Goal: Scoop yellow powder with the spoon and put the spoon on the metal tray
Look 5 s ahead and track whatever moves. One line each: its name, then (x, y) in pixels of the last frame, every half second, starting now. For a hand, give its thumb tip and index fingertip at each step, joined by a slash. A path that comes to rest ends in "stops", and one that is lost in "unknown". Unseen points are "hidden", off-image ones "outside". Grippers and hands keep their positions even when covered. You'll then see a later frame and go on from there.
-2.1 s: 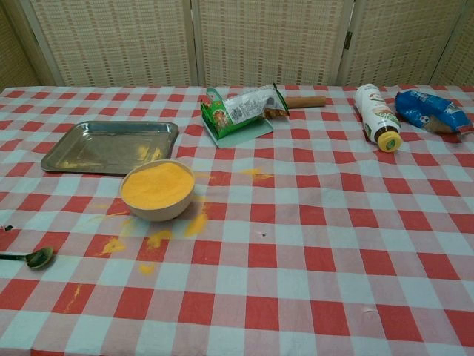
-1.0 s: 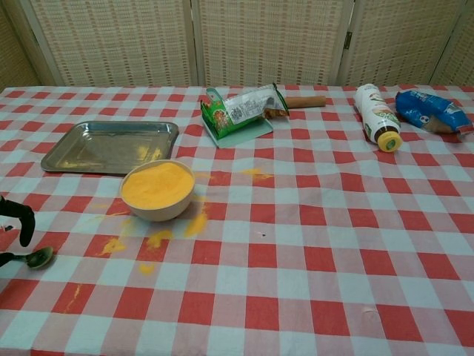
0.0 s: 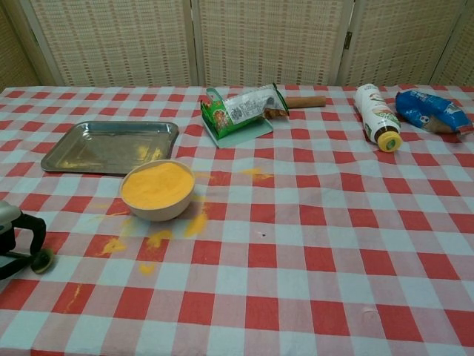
metal spoon: (28, 260) (25, 254) (24, 221) (48, 169) (86, 152) (121, 153) (130, 159) (137, 170) (137, 176) (132, 176) (128, 177)
robot hand: (32, 259)/(34, 253) (26, 255)/(31, 248) (25, 223)/(30, 217) (48, 171)/(51, 165) (88, 156)/(93, 149) (130, 158)/(138, 152) (140, 165)/(149, 160) (147, 176)/(156, 171) (146, 182)/(155, 177) (141, 181)/(150, 176) (136, 181)/(145, 176)

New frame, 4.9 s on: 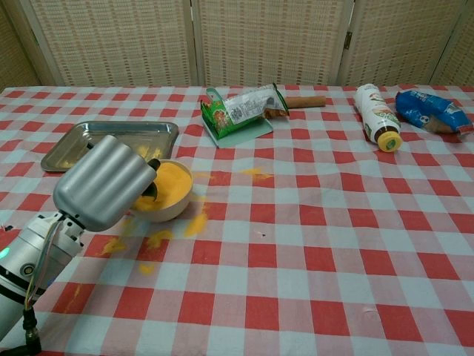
metal spoon: (128, 176) (126, 179) (134, 182) (136, 182) (135, 183) (133, 185) (131, 188) (130, 191) (129, 191) (128, 194) (128, 186)
robot hand: (137, 180)/(146, 175) (134, 185)/(144, 179) (124, 179)/(142, 161) (98, 168)/(115, 149) (80, 172)/(100, 151) (79, 179)/(95, 165) (84, 185)/(93, 178) (87, 188)/(95, 184) (88, 185)/(93, 184) (90, 182)/(95, 181) (90, 174)/(96, 174)

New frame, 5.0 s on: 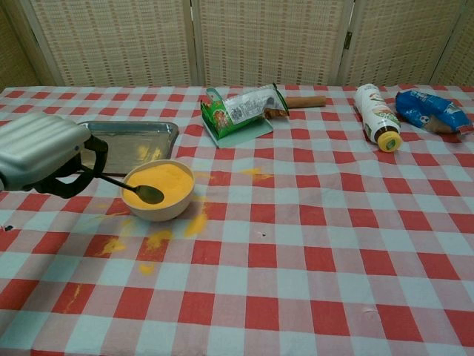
metal spoon: (128, 186) (129, 173) (139, 174) (149, 180) (141, 173) (143, 164) (137, 173) (131, 166) (138, 155) (141, 156) (148, 166)
robot hand: (90, 174)/(96, 174) (89, 165)/(96, 165) (98, 164)/(105, 163) (112, 165)/(117, 164) (106, 159)/(111, 158) (103, 152)/(110, 152) (97, 160)/(103, 159) (93, 153)/(98, 152) (99, 146)/(105, 145) (103, 145)/(109, 145) (109, 154)/(115, 154)

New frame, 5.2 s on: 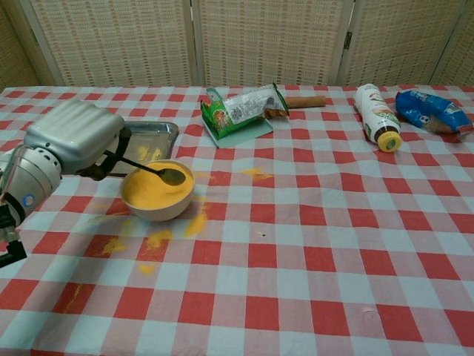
metal spoon: (151, 170) (137, 151) (139, 165) (145, 171) (142, 185) (139, 164) (144, 171) (124, 141) (114, 126) (113, 138) (118, 149)
robot hand: (112, 158)/(118, 157) (98, 140)/(104, 139) (101, 156)/(107, 154) (104, 158)/(111, 157) (104, 173)/(110, 171) (101, 152)/(107, 151) (104, 163)/(110, 162) (84, 136)/(91, 135) (77, 124)/(83, 123) (81, 135)/(87, 124) (90, 137)/(101, 105)

